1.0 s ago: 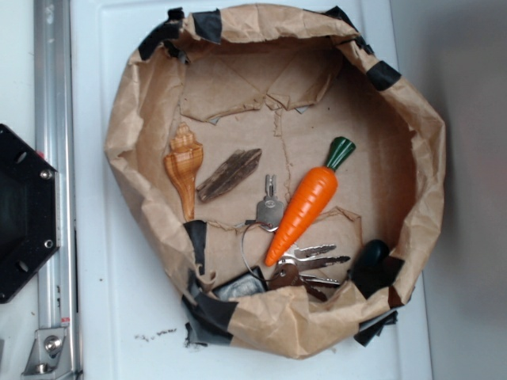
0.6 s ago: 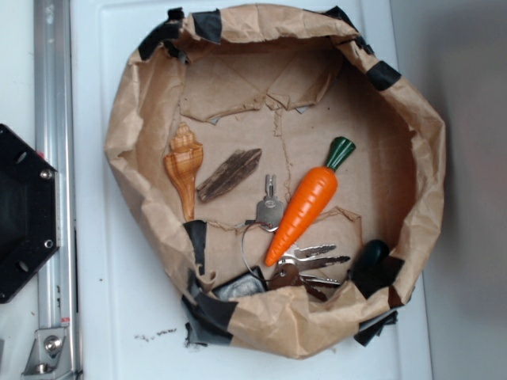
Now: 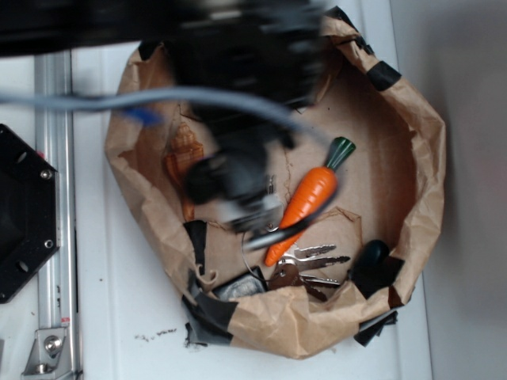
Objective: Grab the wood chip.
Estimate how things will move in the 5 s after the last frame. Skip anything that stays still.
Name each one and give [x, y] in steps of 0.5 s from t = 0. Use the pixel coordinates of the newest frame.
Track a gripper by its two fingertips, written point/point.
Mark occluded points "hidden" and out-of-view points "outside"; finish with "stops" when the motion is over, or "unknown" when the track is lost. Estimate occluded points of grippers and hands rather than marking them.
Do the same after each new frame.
brown wood chip: hidden hidden hidden hidden [227, 172] [223, 172] [223, 174] [214, 185] stops
robot's right gripper: [221, 102]/[244, 182] [244, 110]/[273, 173] [223, 116]/[252, 175] [236, 119]/[261, 175] [249, 132]/[267, 171] [265, 137]/[276, 159] [275, 140]/[283, 154] [279, 153]/[283, 171] [275, 141]/[279, 160] [252, 129]/[263, 174] [228, 127]/[242, 191]

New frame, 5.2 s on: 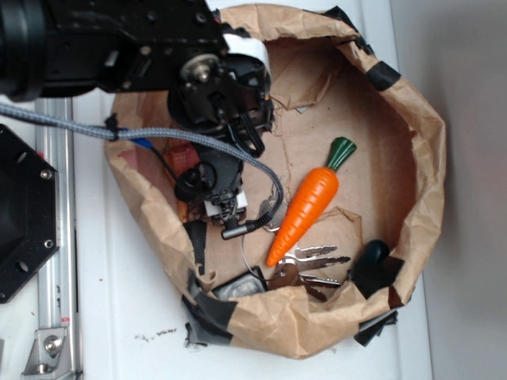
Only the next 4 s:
orange toy carrot: [310, 202] [310, 202] [310, 202] [309, 201] [307, 200] [316, 203] [302, 195] [288, 187] [278, 180]
orange spiral seashell: [181, 165] [181, 165] [181, 165] [180, 166] [177, 168] [167, 179] [166, 181] stops
robot's right gripper: [224, 128]/[238, 192] [231, 133]/[247, 192] [232, 128]/[247, 185] [229, 135]/[246, 191] [226, 155]/[259, 205] [219, 176]/[253, 228] [219, 176]/[251, 228] [216, 180]/[234, 210] [214, 180]/[230, 209]

